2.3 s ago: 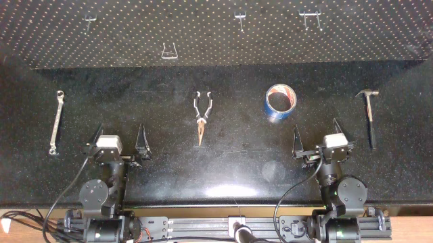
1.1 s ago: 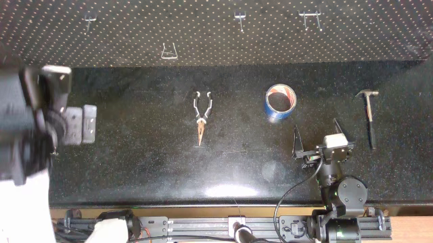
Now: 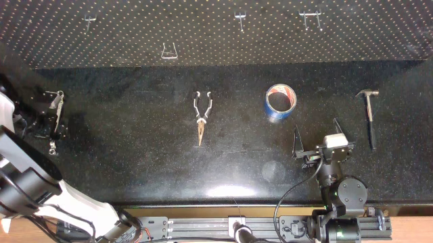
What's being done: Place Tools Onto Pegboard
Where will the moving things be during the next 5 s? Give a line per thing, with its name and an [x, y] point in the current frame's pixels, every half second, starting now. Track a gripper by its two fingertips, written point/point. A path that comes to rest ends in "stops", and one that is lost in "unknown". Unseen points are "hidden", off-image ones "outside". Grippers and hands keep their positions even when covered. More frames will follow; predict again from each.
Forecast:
silver ring wrench: [57, 122] [58, 122] [60, 123] [61, 124] [86, 87] [96, 74] [95, 72] [95, 68] [96, 63] [98, 59] [100, 53]
left gripper: [51, 121]/[67, 122] [55, 118]/[61, 119] [56, 117]/[61, 117] [54, 112]/[58, 111] [76, 68]/[80, 66] [86, 56]/[90, 55] [86, 54]/[90, 52] [86, 49]/[90, 48] [87, 45]/[91, 44] [89, 42]/[93, 41] [89, 46]/[100, 45]

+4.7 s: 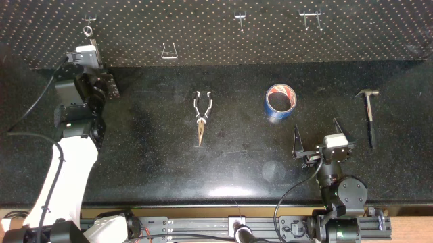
silver ring wrench: [99, 57] [101, 49] [103, 41] stops
needle-nose pliers: [202, 117] [202, 117] [202, 117] [202, 117] [202, 117] [202, 117] [202, 117] [202, 117] [203, 117] [203, 113] [192, 87]
left gripper: [90, 41]/[94, 39] [89, 52]/[105, 51] [88, 63]/[115, 62] [186, 97]/[214, 98] [192, 100]/[213, 101] [192, 107]/[215, 108] [192, 109]/[215, 110] [194, 109]/[211, 110] [196, 109]/[210, 109] [196, 104]/[210, 105] [185, 77]/[200, 77]

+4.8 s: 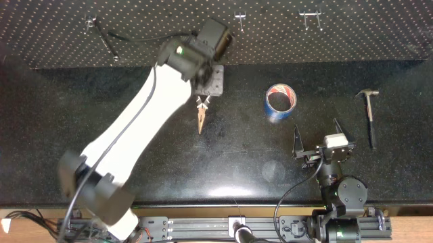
needle-nose pliers: [203, 102] [175, 64] [158, 42] hidden hidden hidden hidden [169, 47] stops
left gripper: [197, 92]/[212, 93] [167, 54]/[181, 53] [152, 29]/[166, 26] [158, 27]/[171, 24] [151, 43]/[168, 39] [129, 72]/[154, 68] [107, 101]/[140, 97] [96, 122]/[133, 116] [98, 128]/[134, 119] stops
right gripper: [296, 125]/[334, 118] [296, 125]/[334, 118] [296, 125]/[334, 118] [296, 125]/[334, 118] [296, 125]/[334, 118] [296, 125]/[334, 118] [296, 125]/[334, 118] [296, 125]/[334, 118] [299, 118]/[338, 114] [283, 109]/[323, 108] [255, 101]/[294, 100]

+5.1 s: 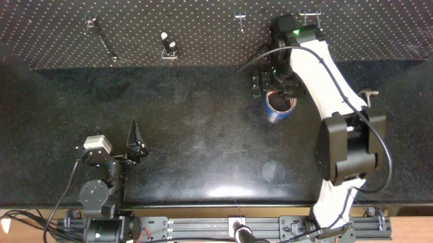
blue tape roll: [279, 103] [277, 101] [279, 78] [265, 72] [241, 40] [233, 23] [236, 17] [234, 14] [234, 14] [237, 20] [239, 26]
right gripper: [256, 97]/[294, 95] [258, 105]/[291, 104] [262, 82]/[294, 81] [249, 74]/[280, 70] [225, 42]/[256, 38] [217, 24]/[249, 22] [219, 16]/[251, 15] [217, 11]/[249, 11] [216, 10]/[249, 9] [246, 41]/[281, 38] [275, 72]/[312, 66]

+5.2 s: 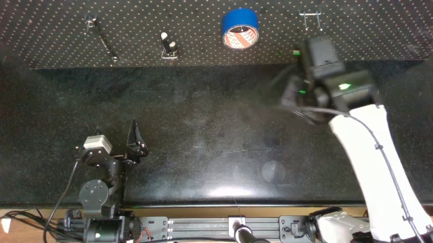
claw hammer with black grip: [369, 117] [369, 117] [369, 117] [369, 117] [367, 112] [357, 96] [343, 78] [328, 61] [313, 43] [308, 35] [308, 34]
right gripper: [287, 84]/[325, 78] [352, 132]/[381, 136] [359, 130]/[379, 130] [363, 121]/[375, 120] [364, 115]/[370, 114] [353, 101]/[360, 100] [338, 84]/[344, 84] [323, 66]/[330, 65] [309, 48]/[316, 47] [303, 62]/[318, 59] [303, 97]/[331, 93]

